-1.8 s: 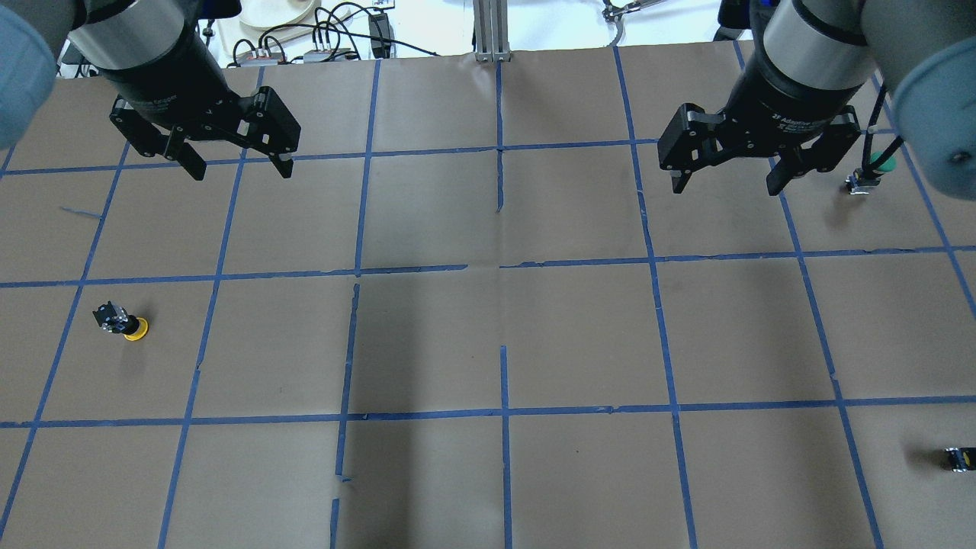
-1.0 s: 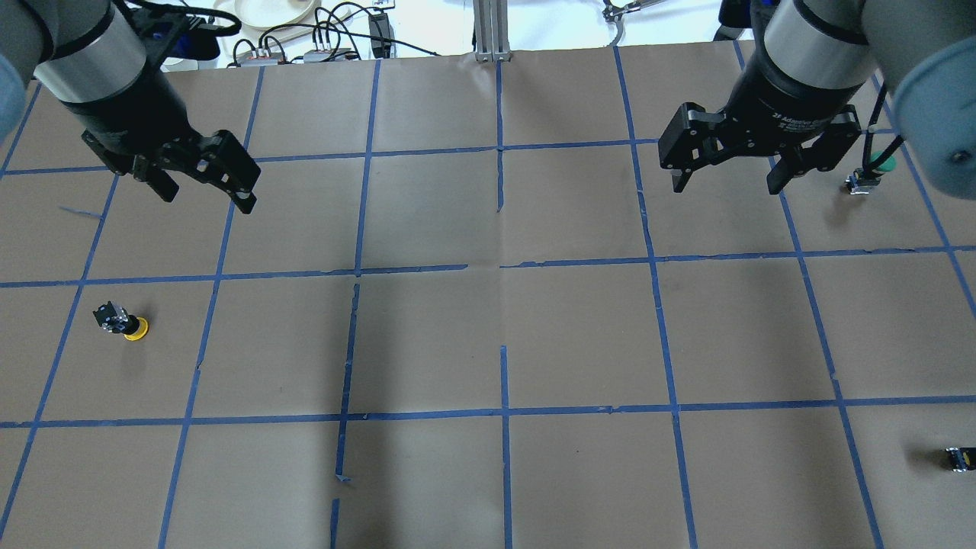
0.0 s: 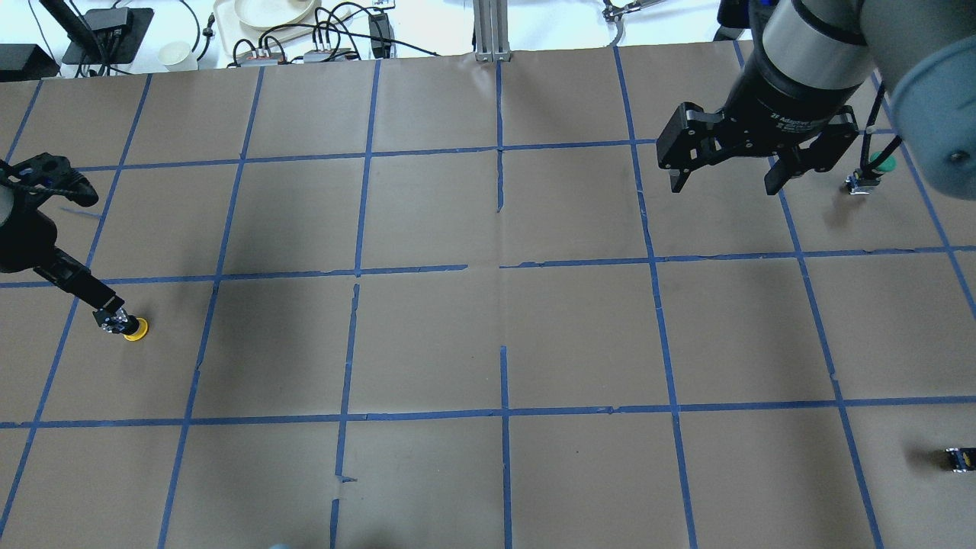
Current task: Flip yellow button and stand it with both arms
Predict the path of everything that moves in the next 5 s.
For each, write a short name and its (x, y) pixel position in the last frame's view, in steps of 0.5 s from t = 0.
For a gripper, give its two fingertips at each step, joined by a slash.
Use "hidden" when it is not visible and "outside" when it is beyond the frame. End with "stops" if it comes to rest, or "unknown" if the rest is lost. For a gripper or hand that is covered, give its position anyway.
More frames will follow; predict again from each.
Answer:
yellow push button: (120, 322) (120, 322) (120, 322) (120, 322) (125, 318) (196, 290) (320, 240) (431, 187) (481, 166) (503, 156) (507, 156)
robot's left gripper: (73, 273)/(117, 302) (67, 280)/(96, 316) (86, 291)/(112, 328) (97, 297)/(120, 331) (107, 302)/(118, 318) (159, 277)/(171, 291) (298, 233)/(309, 238) (413, 189)/(420, 183) (479, 170)/(481, 157) (487, 169)/(488, 148) (490, 170)/(491, 146)
robot's right gripper: (680, 186)/(767, 188) (679, 186)/(766, 188) (679, 185)/(766, 188) (679, 185)/(766, 188) (679, 186)/(766, 188) (679, 186)/(766, 188) (678, 186)/(765, 188) (678, 186)/(765, 188) (681, 187)/(768, 189) (680, 179)/(764, 190) (675, 119)/(728, 186)

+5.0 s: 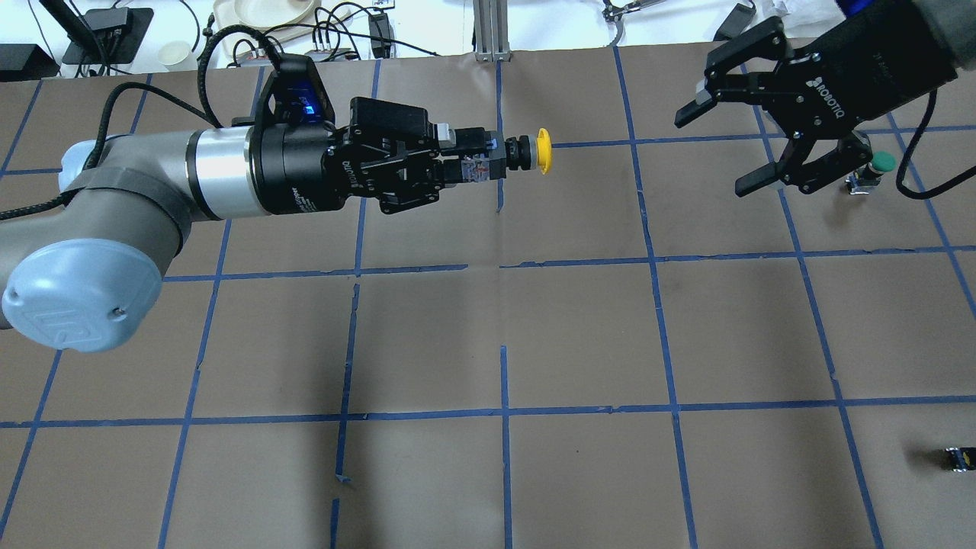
yellow push button: (506, 156) (517, 158) (520, 157) (520, 155) (520, 151) (520, 150) (520, 149) (520, 149) (519, 151) (519, 152) (541, 172)
robot's left gripper: (489, 170)/(490, 146) (500, 174)/(502, 151) (502, 173)/(504, 149) (502, 171)/(504, 148) (502, 167)/(504, 144) (502, 165)/(504, 142) (502, 165)/(504, 142) (502, 164)/(504, 142) (502, 164)/(504, 141) (502, 163)/(504, 138) (486, 167)/(491, 114)
robot's right gripper: (677, 126)/(734, 188) (630, 61)/(651, 160) (582, 69)/(601, 171) (569, 94)/(593, 194) (554, 117)/(581, 214) (554, 111)/(579, 208) (552, 106)/(578, 202) (541, 109)/(568, 203) (536, 127)/(553, 185) (536, 135)/(549, 178) (537, 135)/(550, 178)

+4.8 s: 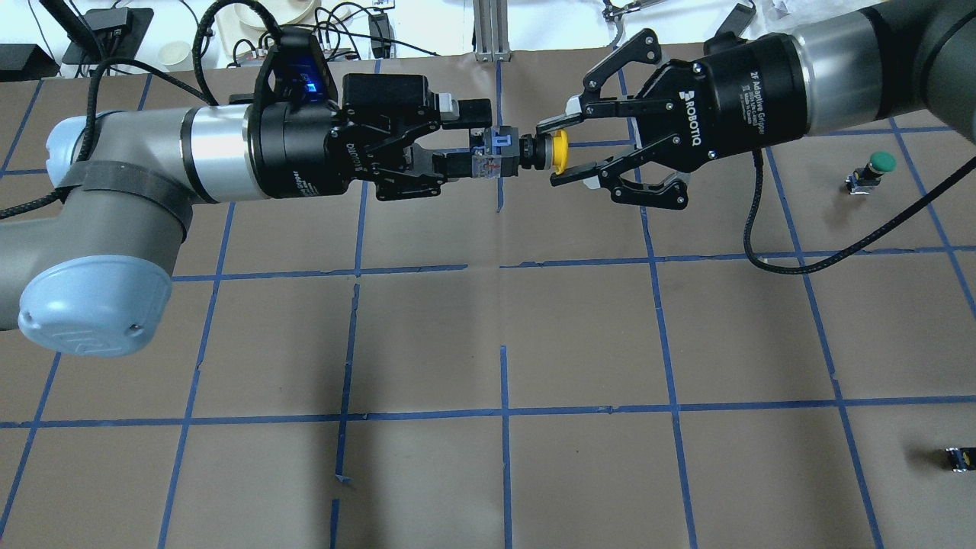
yellow push button: (518, 153) (583, 210) (647, 268) (719, 298) (798, 302) (876, 307) (931, 311) (944, 319) (932, 317) stops
robot's left gripper: (494, 164)/(497, 120) (467, 182)/(484, 133) (402, 190)/(445, 159) (316, 166)/(378, 156) (232, 156)/(306, 163) (244, 146)/(320, 158) (240, 139)/(316, 150) (243, 143)/(320, 150) (251, 143)/(327, 147) stops
robot's right gripper: (536, 134)/(549, 177) (557, 148)/(572, 189) (642, 242)/(670, 263) (703, 272)/(732, 268) (776, 308)/(792, 287) (886, 309)/(887, 280) (950, 317)/(937, 289) (967, 328)/(951, 303) (949, 325)/(937, 300) stops

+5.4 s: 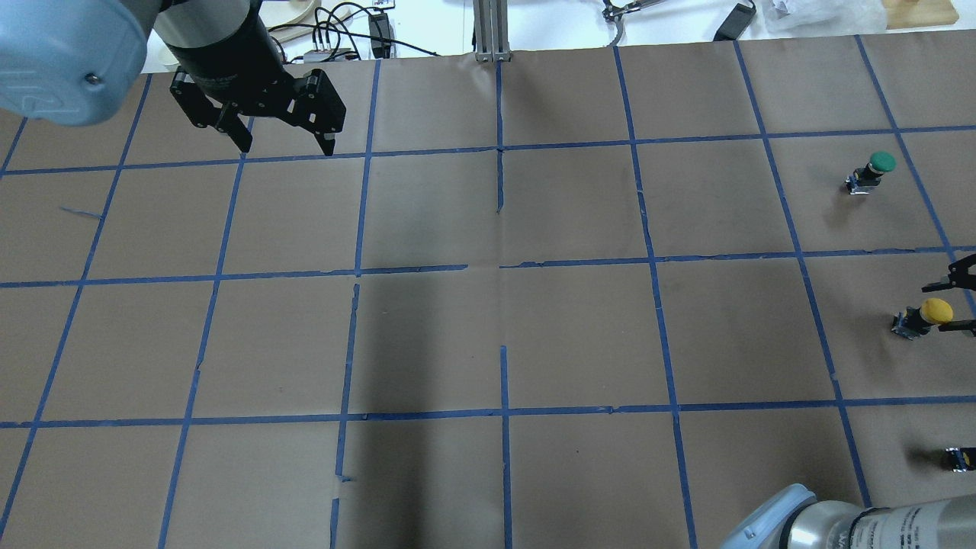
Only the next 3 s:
robot's right gripper: (951, 324)/(937, 290) outside outside outside (878, 132)/(895, 74) (733, 145)/(783, 100) (672, 145)/(750, 123)

